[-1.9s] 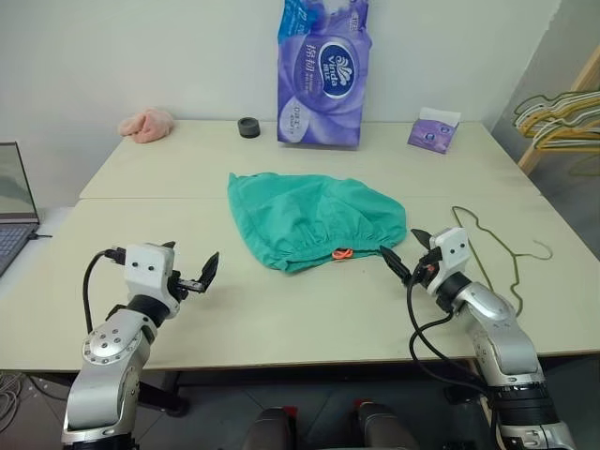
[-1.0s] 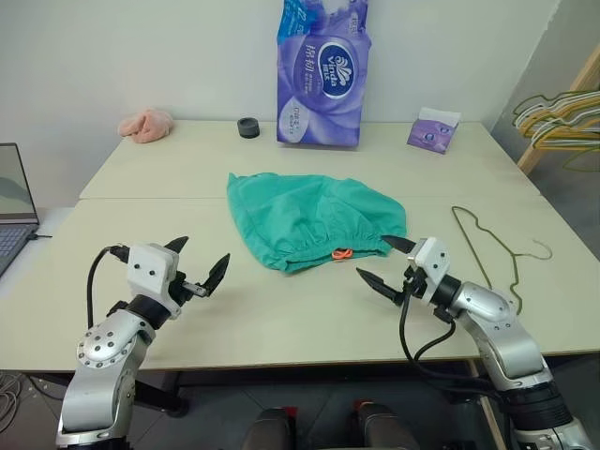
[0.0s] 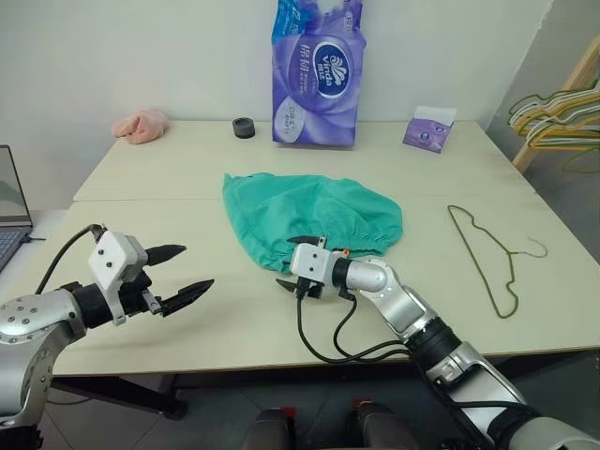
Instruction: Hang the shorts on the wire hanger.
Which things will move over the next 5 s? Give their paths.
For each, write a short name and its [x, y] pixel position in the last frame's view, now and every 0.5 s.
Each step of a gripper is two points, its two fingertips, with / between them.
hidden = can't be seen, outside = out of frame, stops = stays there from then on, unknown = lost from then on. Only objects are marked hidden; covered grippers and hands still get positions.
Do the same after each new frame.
teal shorts: [307, 220] [303, 220] [305, 225] [295, 233] [305, 237] [325, 243] [345, 249] [321, 82] [311, 192] [315, 268] [320, 282]
olive green wire hanger: [494, 255] [490, 253] [490, 253] [481, 249] [478, 246] [476, 243] [473, 241] [465, 228] [457, 230] [473, 241] [476, 243]
left gripper: [187, 247]/[215, 279] [190, 243]/[219, 275] [205, 234]/[231, 270] [241, 245]/[255, 286] [249, 255]/[258, 289] [255, 260]/[260, 281] [261, 265]/[262, 274] outside [218, 206]/[218, 211] [226, 345]/[227, 354] [244, 370]/[247, 379]
right gripper: [286, 240]/[275, 279] [284, 256]/[279, 272] [304, 256]/[303, 266] [320, 245]/[316, 255] [352, 237]/[348, 248] [394, 238]/[391, 247] [435, 238]/[433, 246] [389, 13]/[387, 21] [377, 201]/[376, 207] [388, 288]/[388, 297] [395, 300]/[395, 312]

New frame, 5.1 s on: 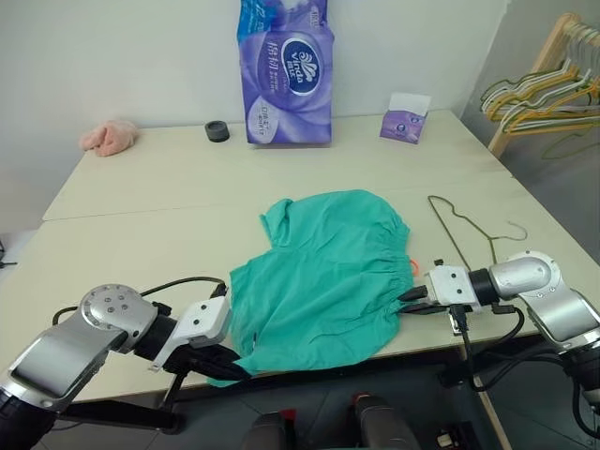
teal shorts: [321, 282] [318, 289] [310, 295] [301, 299] [301, 300] [298, 300] stops
olive green wire hanger: [476, 243] [477, 243] [473, 242] [461, 236] [461, 232] [444, 218] [368, 201] [344, 198] [340, 203] [346, 220] [352, 241]
left gripper: [248, 369]/[251, 378] [247, 360]/[233, 411] [291, 234]/[295, 272] [326, 238]/[325, 279] [313, 223]/[317, 262] [280, 191]/[294, 223] [278, 198]/[287, 231] [283, 224]/[288, 254] [286, 246]/[287, 254] [288, 257]/[288, 260] [287, 263]/[287, 267]
right gripper: [397, 298]/[397, 311] [407, 278]/[415, 330] [487, 223]/[458, 238] [474, 243]/[467, 251] [475, 233]/[473, 238] [464, 206]/[463, 211] [391, 182]/[390, 186] [366, 178]/[365, 183] [362, 181]/[362, 186] [393, 187]/[387, 223] [404, 229]/[398, 273]

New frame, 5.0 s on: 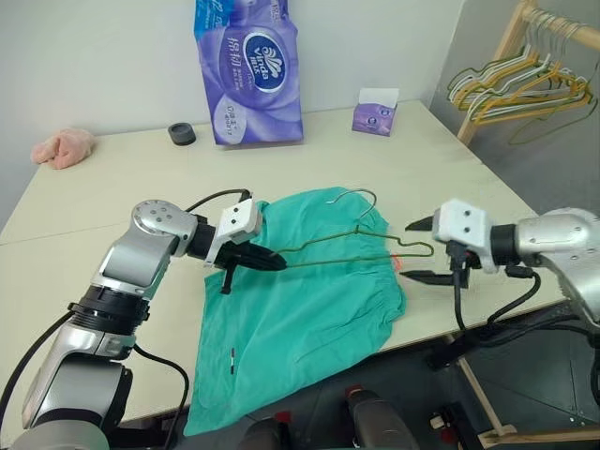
teal shorts: [296, 302] [296, 302] [296, 302] [296, 302] [296, 302] [296, 301] [294, 301] [293, 301] [293, 299] [290, 296] [281, 301]
olive green wire hanger: [352, 241] [358, 247] [367, 246] [399, 248] [453, 270] [454, 265] [432, 264] [417, 257] [399, 232] [374, 214] [350, 225]
left gripper: [287, 263]/[287, 267] [291, 262]/[291, 266] [286, 237]/[289, 248] [281, 215]/[287, 235] [285, 248]/[288, 268] [287, 273]/[289, 293] [286, 278]/[289, 299] [289, 261]/[292, 281] [283, 218]/[290, 235] [275, 185]/[282, 208] [283, 171]/[281, 215]
right gripper: [404, 229]/[398, 273] [393, 257]/[391, 278] [397, 268]/[397, 273] [421, 283]/[421, 287] [461, 316]/[461, 320] [461, 314]/[461, 317] [454, 311]/[454, 314] [432, 302]/[432, 305] [401, 277]/[401, 280] [379, 256]/[379, 260] [373, 261]/[373, 264]

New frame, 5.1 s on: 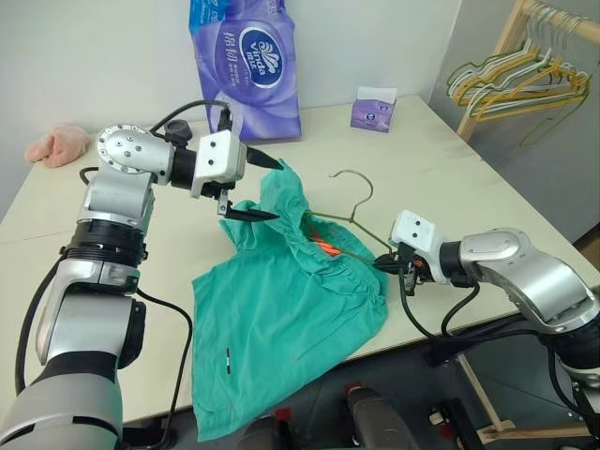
teal shorts: [279, 302] [278, 303] [277, 308] [276, 311] [276, 310] [275, 309] [277, 309] [292, 303] [303, 298] [311, 294] [307, 298]
olive green wire hanger: [345, 228] [340, 233] [335, 236] [328, 251] [324, 238] [322, 211] [322, 211] [318, 209] [311, 201] [303, 199] [296, 222]
left gripper: [284, 168]/[280, 217] [283, 199]/[274, 242] [278, 217]/[286, 247] [266, 241]/[272, 251] [267, 241]/[272, 249] [276, 234]/[281, 240] [276, 235]/[281, 240] [275, 235]/[280, 242] [265, 232]/[270, 238] [255, 231]/[259, 237] [244, 242]/[248, 248]
right gripper: [372, 262]/[372, 265] [370, 259]/[370, 263] [366, 260]/[366, 264] [395, 249]/[395, 270] [407, 255]/[396, 286] [394, 276]/[369, 303] [383, 286]/[363, 308] [387, 272]/[384, 276] [396, 261]/[393, 266] [402, 253]/[399, 259] [400, 253]/[397, 259]

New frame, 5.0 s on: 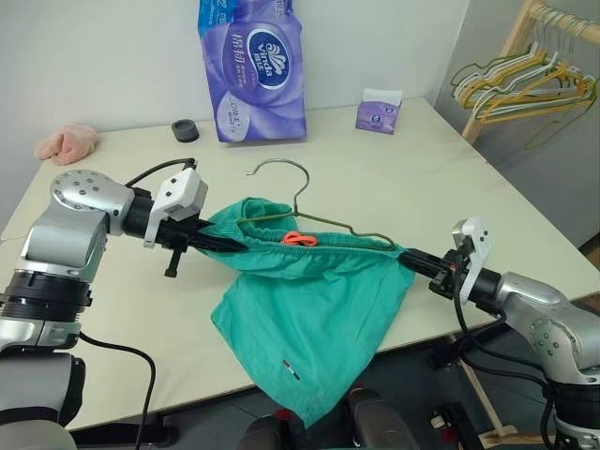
teal shorts: [307, 298] [307, 296] [309, 300] [313, 304] [317, 305] [327, 303] [337, 302] [343, 303] [348, 302] [377, 296] [471, 271]
olive green wire hanger: [296, 222] [294, 232] [305, 245] [315, 253] [323, 248] [333, 239] [345, 233] [355, 233] [366, 230] [421, 224] [565, 212]
left gripper: [244, 242]/[248, 248] [236, 243]/[241, 249] [252, 256]/[257, 263] [262, 263]/[267, 269] [267, 253]/[276, 270] [267, 230]/[270, 263] [263, 206]/[257, 252] [262, 212]/[260, 238] [265, 225]/[265, 229] [284, 226]/[284, 230] [373, 226]/[373, 230]
right gripper: [400, 253]/[397, 259] [397, 252]/[394, 258] [390, 242]/[383, 262] [380, 250]/[372, 277] [373, 262]/[368, 277] [379, 266]/[375, 272] [390, 266]/[386, 271] [396, 272]/[392, 277] [403, 274]/[400, 279] [440, 275]/[437, 279] [546, 272]/[543, 276]

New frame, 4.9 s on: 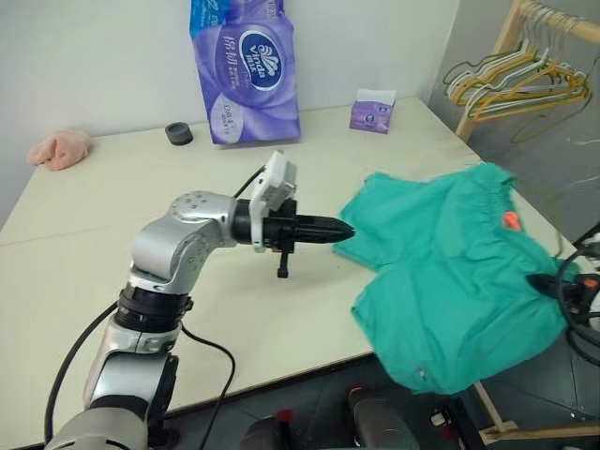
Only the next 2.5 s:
teal shorts: [455, 278] [502, 267] [542, 261] [572, 255] [564, 244] [559, 234]
left gripper: [355, 230]/[355, 233] [412, 202]/[413, 221] [459, 171]/[462, 211] [504, 151]/[504, 206] [513, 156]/[510, 212] [490, 151]/[490, 202]

